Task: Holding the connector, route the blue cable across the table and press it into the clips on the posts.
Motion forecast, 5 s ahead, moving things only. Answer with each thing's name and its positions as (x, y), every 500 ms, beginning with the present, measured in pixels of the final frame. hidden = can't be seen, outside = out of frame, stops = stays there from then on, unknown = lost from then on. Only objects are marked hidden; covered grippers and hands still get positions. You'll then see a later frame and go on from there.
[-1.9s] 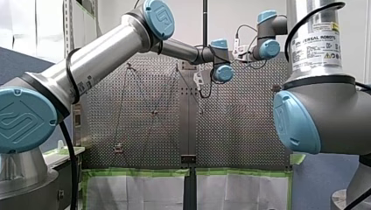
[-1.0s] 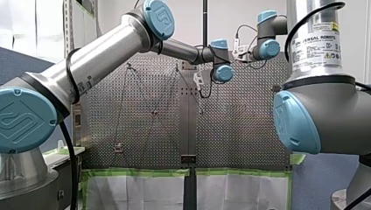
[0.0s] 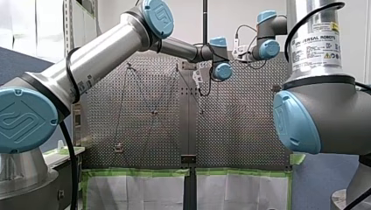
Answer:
robot's left gripper: (212, 70) (214, 73) (228, 92) (219, 97) (225, 88) (220, 76) (211, 66) (202, 64) (198, 73) (196, 81) (191, 90)

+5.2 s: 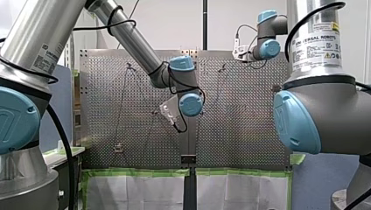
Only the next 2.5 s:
robot's left gripper: (189, 92) (183, 99) (177, 104) stops

